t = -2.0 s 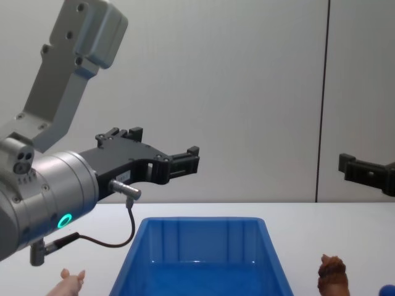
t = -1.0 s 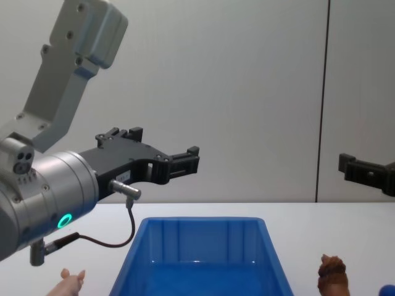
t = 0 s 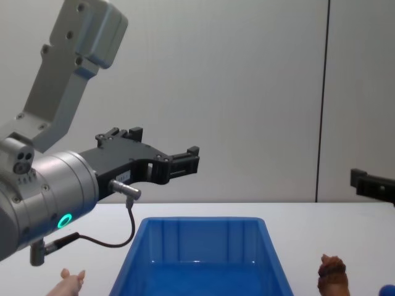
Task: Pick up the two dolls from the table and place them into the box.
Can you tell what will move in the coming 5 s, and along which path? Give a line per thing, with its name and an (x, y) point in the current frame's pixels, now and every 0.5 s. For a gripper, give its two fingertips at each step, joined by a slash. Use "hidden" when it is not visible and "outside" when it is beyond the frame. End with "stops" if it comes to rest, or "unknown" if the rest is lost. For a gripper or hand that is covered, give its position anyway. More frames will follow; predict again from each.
round blue toy: (388, 294) (388, 294) (388, 294) hidden (389, 291) (384, 272) (352, 249) (304, 232) (250, 254) (197, 276) (159, 289)
robot's right gripper: (353, 180)/outside (363, 225)/outside (362, 267)/outside (360, 295)/outside outside/(387, 293) (366, 269)/(377, 265) (344, 226)/(353, 224) (287, 219)/(295, 217) (223, 234)/(231, 231) (196, 242)/(223, 230) (217, 239)/(264, 220)

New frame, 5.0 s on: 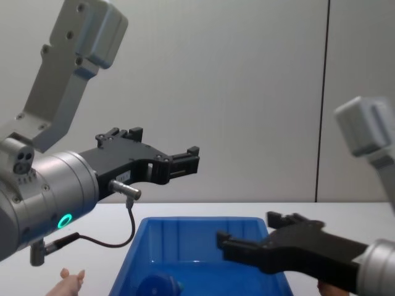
brown lion figure: (334, 282) (334, 282) (334, 282) (334, 282) (334, 282) (333, 283) (333, 279) (333, 250) (308, 213) (257, 203) (203, 285)
robot's right gripper: (217, 239)/(264, 220) (278, 233)/(331, 218) (322, 251)/(380, 238) (324, 274)/(384, 263) outside/(371, 289) outside outside (334, 269)/(353, 266) (305, 222)/(322, 220) (253, 215)/(269, 213) (234, 221)/(273, 216)

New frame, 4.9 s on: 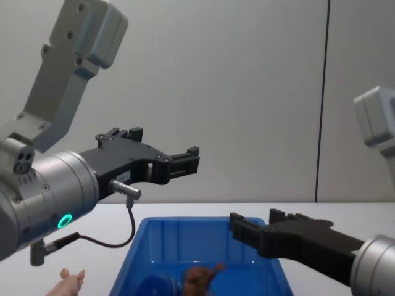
brown lion figure: (200, 284) (215, 288) stops
pink pig figure: (65, 288) (65, 288) (65, 288) (65, 288) (65, 288) (65, 288) (65, 288) (65, 288) (66, 288) (68, 280) (80, 242)
robot's left gripper: (139, 135)/(191, 154) (139, 135)/(191, 154) (139, 135)/(191, 154) (130, 141)/(183, 160) (90, 163)/(145, 180) (52, 200)/(110, 215) (32, 233)/(91, 248) (23, 265)/(83, 279) (28, 291)/outside (46, 295)/outside (62, 252)/(83, 255)
robot's right gripper: (233, 221)/(266, 217) (256, 214)/(310, 208) (308, 210)/(367, 205) (329, 210)/(391, 206) (336, 210)/outside stops

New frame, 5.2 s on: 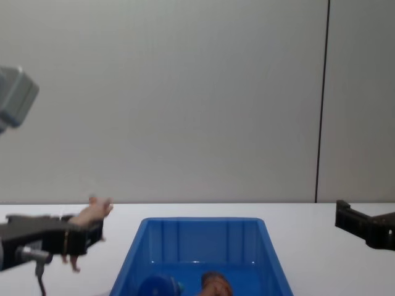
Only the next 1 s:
pink pig figure: (85, 226) (124, 169) (200, 286)
robot's left gripper: (73, 223)/(93, 227) (111, 167)/(130, 171) (149, 138)/(178, 144)

